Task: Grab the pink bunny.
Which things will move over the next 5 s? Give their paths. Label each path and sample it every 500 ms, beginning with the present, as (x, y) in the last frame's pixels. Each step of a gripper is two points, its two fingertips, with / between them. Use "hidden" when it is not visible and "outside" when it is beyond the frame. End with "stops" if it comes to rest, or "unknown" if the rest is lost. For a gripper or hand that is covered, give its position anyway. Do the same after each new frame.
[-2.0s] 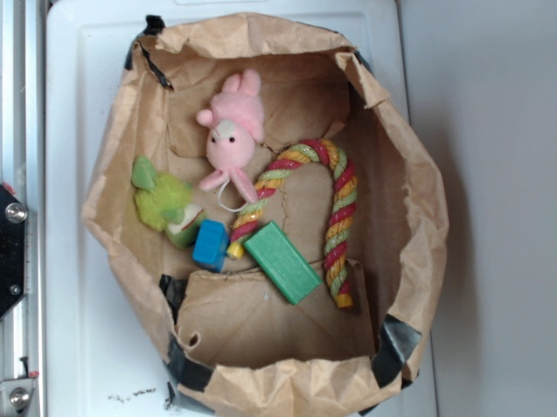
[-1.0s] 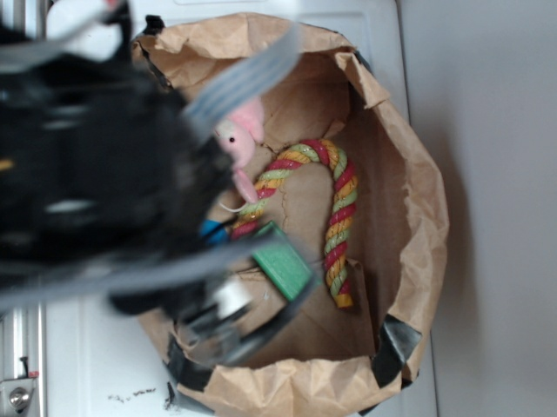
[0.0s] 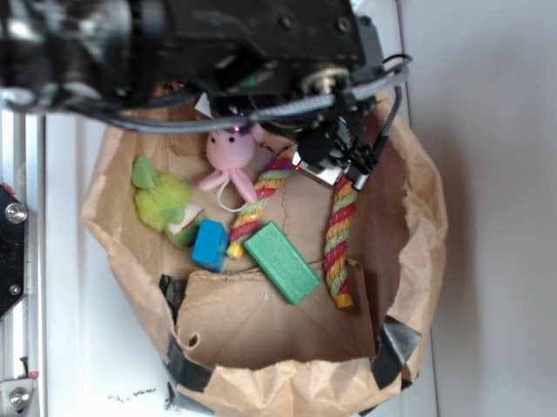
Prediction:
black robot gripper: (233, 122)/(298, 158) (236, 113)/(291, 147) (227, 103)/(275, 141) (219, 100)/(265, 138) (212, 99)/(257, 137) (212, 99)/(256, 137) (211, 98)/(253, 136) (187, 102)/(236, 135) (163, 106)/(218, 135) (145, 110)/(206, 136) (155, 117)/(216, 144)

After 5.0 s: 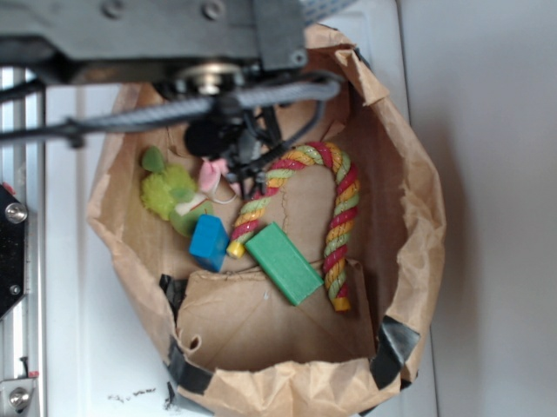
pink plush bunny: (225, 132) (225, 132) (225, 132) (225, 132) (225, 132) (224, 129) (221, 125) (222, 126) (229, 129) (222, 127) (190, 118)
black robot gripper: (155, 117)/(216, 144) (190, 134)/(245, 166) (218, 139)/(268, 169) (189, 144)/(247, 164) (190, 129)/(247, 144) (197, 125)/(253, 140) (204, 120)/(257, 132) (207, 120)/(256, 132) (218, 123)/(254, 131) (212, 123)/(246, 131) (180, 114)/(215, 124)

